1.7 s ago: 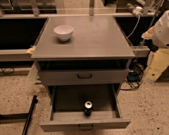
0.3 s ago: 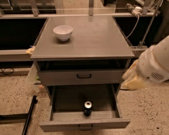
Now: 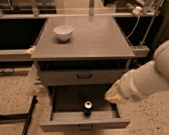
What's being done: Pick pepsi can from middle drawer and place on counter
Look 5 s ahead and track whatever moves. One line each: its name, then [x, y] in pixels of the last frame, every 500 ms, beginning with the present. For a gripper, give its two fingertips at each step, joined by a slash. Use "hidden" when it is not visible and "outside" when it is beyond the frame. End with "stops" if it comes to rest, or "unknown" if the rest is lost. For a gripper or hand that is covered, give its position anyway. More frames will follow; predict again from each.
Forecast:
robot gripper: [105, 99]/[106, 95] [102, 102]/[102, 98] [98, 104]/[98, 101] [95, 105]/[95, 102] [91, 107]/[92, 104] [91, 106]/[91, 103] [90, 106]/[91, 103] [90, 105]/[90, 103] [89, 110]/[91, 97] [89, 116]/[92, 91] [90, 118]/[93, 91]

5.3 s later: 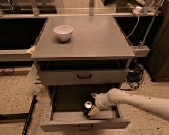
dark blue pepsi can: [88, 108] [88, 108] [88, 108] [87, 107] [87, 107] [89, 108] [90, 104] [88, 98] [87, 96] [86, 76] [85, 57]
robot gripper: [88, 115]/[91, 94] [88, 114]/[90, 96] [87, 113]/[89, 98] [85, 113]/[87, 100] [85, 112]/[87, 100] [87, 113]/[88, 101] [88, 111]/[88, 98] [85, 105]/[86, 92] [85, 103]/[86, 91] [83, 84]/[84, 71] [81, 66]/[82, 52]

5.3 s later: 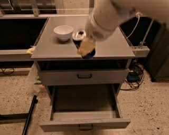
dark blue pepsi can: [84, 44] [83, 39] [82, 33] [84, 32] [87, 31] [89, 37] [90, 42] stops
robot gripper: [80, 53]/[81, 39] [79, 48]/[80, 34] [77, 42]/[79, 30] [80, 40]/[81, 28] [82, 37]/[83, 27] [84, 42]/[85, 32] [84, 46]/[86, 36] [84, 46]/[86, 36] [84, 47]/[86, 35] [83, 48]/[86, 34] [83, 49]/[86, 33]

